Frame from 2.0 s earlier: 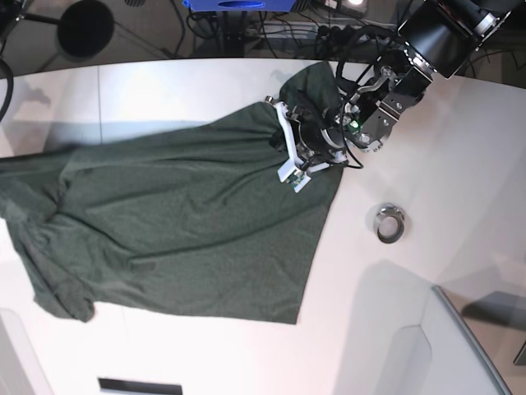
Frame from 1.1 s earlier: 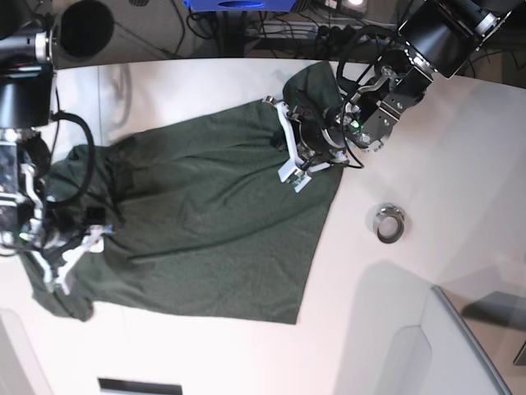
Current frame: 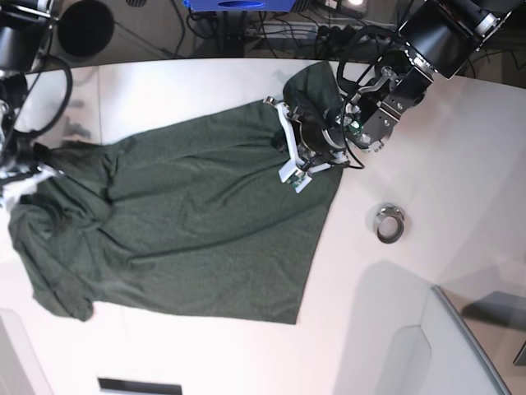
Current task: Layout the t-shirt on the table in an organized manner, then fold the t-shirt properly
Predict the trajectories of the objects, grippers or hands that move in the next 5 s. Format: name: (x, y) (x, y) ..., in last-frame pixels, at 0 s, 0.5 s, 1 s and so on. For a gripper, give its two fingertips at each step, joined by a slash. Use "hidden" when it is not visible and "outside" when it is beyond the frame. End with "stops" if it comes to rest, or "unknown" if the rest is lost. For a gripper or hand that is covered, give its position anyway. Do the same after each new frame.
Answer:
dark green t-shirt: (179, 209) (176, 206) (180, 206) (184, 207) (184, 207) (184, 207) (166, 200) stops
robot's right gripper: (46, 172)/(45, 171) (8, 159)/(7, 159) (128, 231)/(122, 231) (78, 169)/(52, 163) (82, 155)/(57, 148) (85, 148)/(78, 146) (18, 146)/(17, 146) (19, 158)/(3, 150) (46, 219)/(30, 209) (41, 209)/(40, 208) outside

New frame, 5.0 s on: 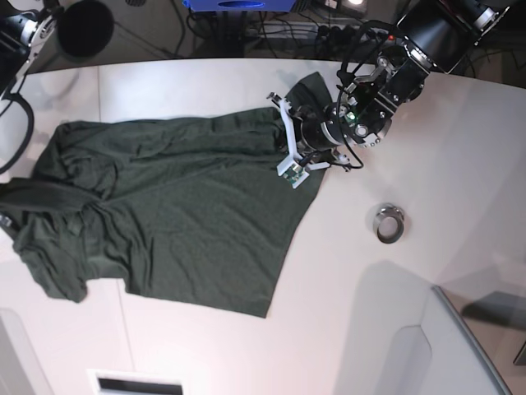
dark green t-shirt: (165, 202) (159, 194) (161, 193) (161, 192) (161, 190) (160, 189) (161, 188) (175, 191) (210, 195) (211, 191) (224, 193)
robot's left gripper: (285, 140)/(285, 140) (286, 140)/(286, 140) (286, 141)/(286, 140) (286, 140)/(286, 140) (286, 138)/(286, 137) (275, 134)/(275, 134) (204, 220)/(204, 220) (255, 240)/(254, 240) (319, 243)/(319, 243) (319, 211)/(318, 211) (350, 232)/(349, 232)
robot's right gripper: outside outside outside (51, 214)/(28, 209) (4, 182)/(0, 180) (18, 188)/(7, 185) (0, 230)/outside (10, 212)/outside (56, 203)/(35, 198) (110, 235)/(110, 235) (137, 202)/(117, 205)

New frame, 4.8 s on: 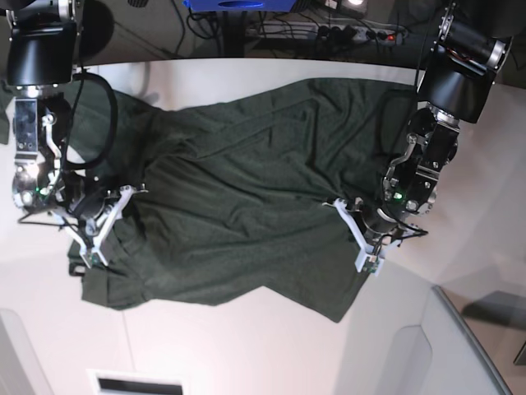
dark green t-shirt: (224, 193) (224, 193) (224, 193) (224, 193) (222, 194) (219, 194) (219, 194) (219, 194) (219, 194) (216, 191) (214, 188)
robot's left gripper: (357, 234)/(357, 234) (319, 189)/(319, 189) (334, 158)/(334, 158) (336, 157)/(335, 157) (337, 160)/(337, 160) (337, 161)/(337, 161) (337, 155)/(336, 155) stops
robot's right gripper: (134, 215)/(128, 216) (144, 233)/(123, 237) (161, 236)/(140, 239) (120, 232)/(118, 232) (59, 238)/(58, 238) (40, 201)/(16, 190) (70, 206)/(45, 201) (102, 204)/(77, 200) (91, 193)/(89, 192) (56, 151)/(55, 150) (74, 105)/(73, 105)

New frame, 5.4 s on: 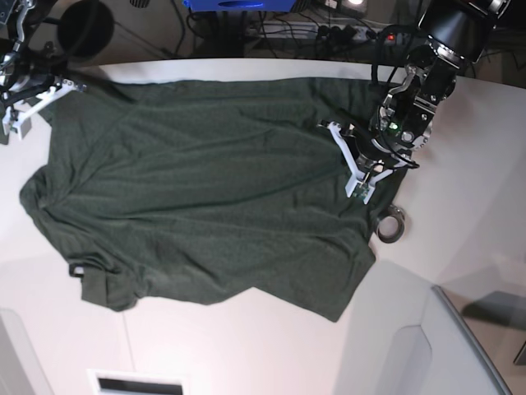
robot's left gripper: (347, 159)/(346, 159) (344, 189)/(344, 189) (308, 219)/(308, 219) (315, 216)/(315, 215) (299, 194)/(299, 194) (322, 170)/(321, 170) (343, 177)/(343, 177) stops
robot's right gripper: (67, 92)/(66, 91) (43, 147)/(27, 138) (55, 241)/(55, 241) (61, 217)/(61, 217) (50, 248)/(47, 247) (33, 258)/(24, 254) (52, 206)/(25, 187) (54, 183)/(31, 165) (44, 169)/(43, 168) (34, 160)/(34, 160) (49, 107)/(48, 107)

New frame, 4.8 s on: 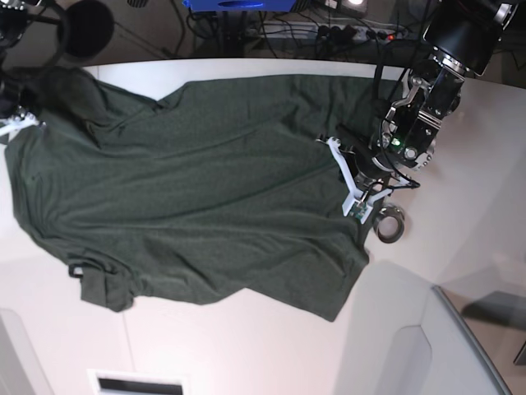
dark green t-shirt: (204, 187) (205, 187) (205, 187) (205, 187) (204, 190) (203, 193) (201, 197) (199, 198) (195, 200) stops
robot's left gripper: (345, 176)/(345, 176) (345, 175)/(345, 175) (362, 146)/(362, 146) (343, 179)/(343, 179) (332, 226)/(332, 226) (342, 238)/(342, 238) (354, 196)/(354, 196) (361, 145)/(361, 145) (365, 138)/(365, 138) (358, 139)/(358, 139) (374, 131)/(374, 131)
robot's right gripper: (35, 126)/(35, 126) (35, 126)/(33, 125) (30, 207)/(13, 196) (44, 189)/(43, 188) (35, 227)/(34, 227) (25, 276)/(25, 276) (47, 212)/(47, 212) (58, 178)/(58, 178) (41, 201)/(41, 201) (46, 177)/(45, 177) (59, 138)/(59, 138)

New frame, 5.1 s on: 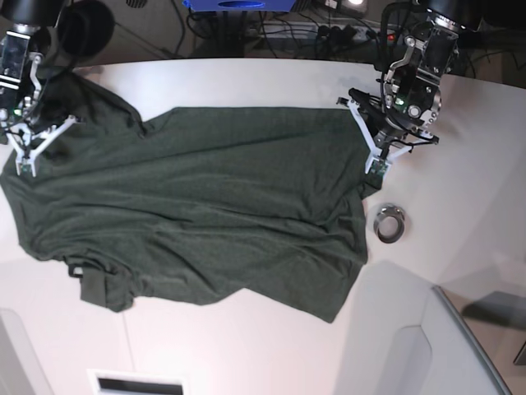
dark green t-shirt: (193, 200) (193, 200) (193, 200) (193, 200) (196, 201) (202, 209) stops
robot's left gripper: (373, 131)/(373, 131) (361, 146)/(360, 146) (362, 141)/(361, 141) (369, 143)/(368, 143) (390, 153)/(390, 152) (401, 146)/(401, 146) (400, 142)/(400, 142) (402, 134)/(402, 134) (406, 132)/(405, 132) (417, 110)/(417, 110) (445, 98)/(427, 98)
robot's right gripper: (57, 136)/(57, 136) outside outside outside (32, 177)/(31, 177) (188, 261)/(187, 262) (225, 311)/(224, 311) (250, 321)/(247, 322) (81, 272)/(32, 256) (24, 184)/(5, 151) (33, 195)/(24, 172)

